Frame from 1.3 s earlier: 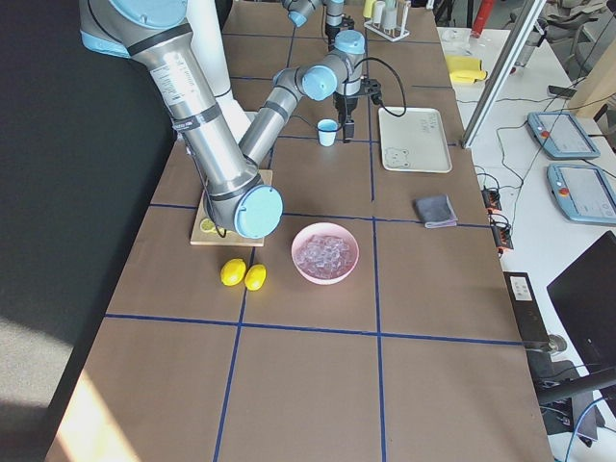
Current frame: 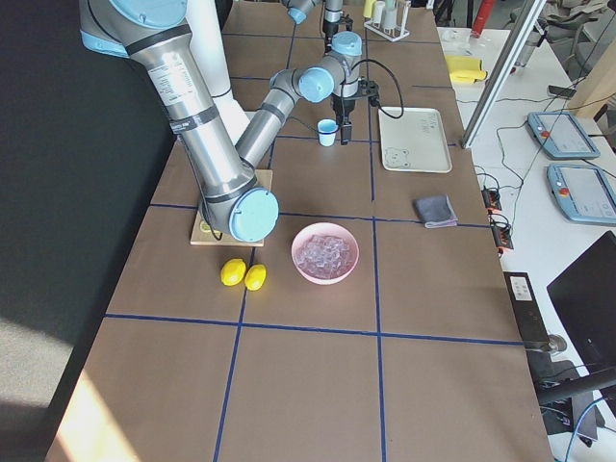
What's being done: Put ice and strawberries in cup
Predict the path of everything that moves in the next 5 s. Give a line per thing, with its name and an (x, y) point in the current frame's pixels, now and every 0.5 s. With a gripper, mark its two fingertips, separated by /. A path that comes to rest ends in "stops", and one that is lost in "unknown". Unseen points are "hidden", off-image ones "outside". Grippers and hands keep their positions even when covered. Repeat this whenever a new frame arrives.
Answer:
robot's left gripper: (324, 56)/(324, 59) (326, 50)/(326, 53) (331, 60)/(332, 63) (329, 83)/(331, 86) (331, 97)/(333, 100) (337, 111)/(339, 114) (330, 115)/(332, 119) (323, 120)/(325, 124) (325, 107)/(331, 117) (330, 73)/(335, 83) (334, 30)/(333, 42)
robot's right gripper: (339, 126)/(344, 144) (336, 133)/(341, 152) (340, 153)/(347, 172) (343, 172)/(352, 193) (343, 179)/(352, 200) (343, 179)/(352, 201) (344, 180)/(352, 201) (344, 180)/(353, 201) (344, 181)/(353, 203) (343, 197)/(353, 220) (349, 239)/(361, 266)

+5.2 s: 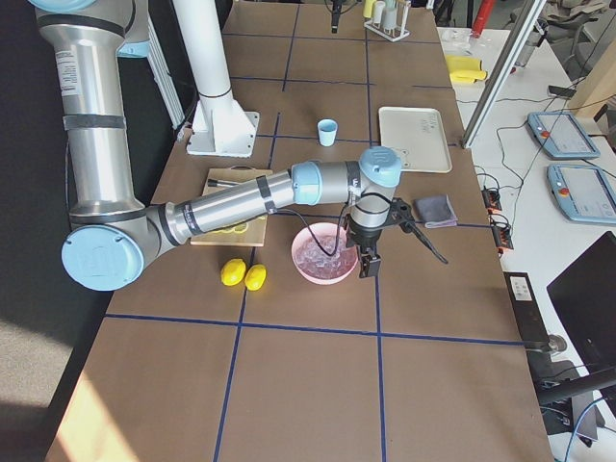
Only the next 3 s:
robot's left gripper: (334, 18)/(331, 30) outside/(331, 6) outside outside outside/(333, 0) stops
robot's right gripper: (350, 251)/(363, 280) (346, 266)/(358, 296) (339, 274)/(348, 306) (340, 274)/(347, 308) (343, 285)/(348, 320) (352, 299)/(357, 335) (360, 295)/(363, 331)

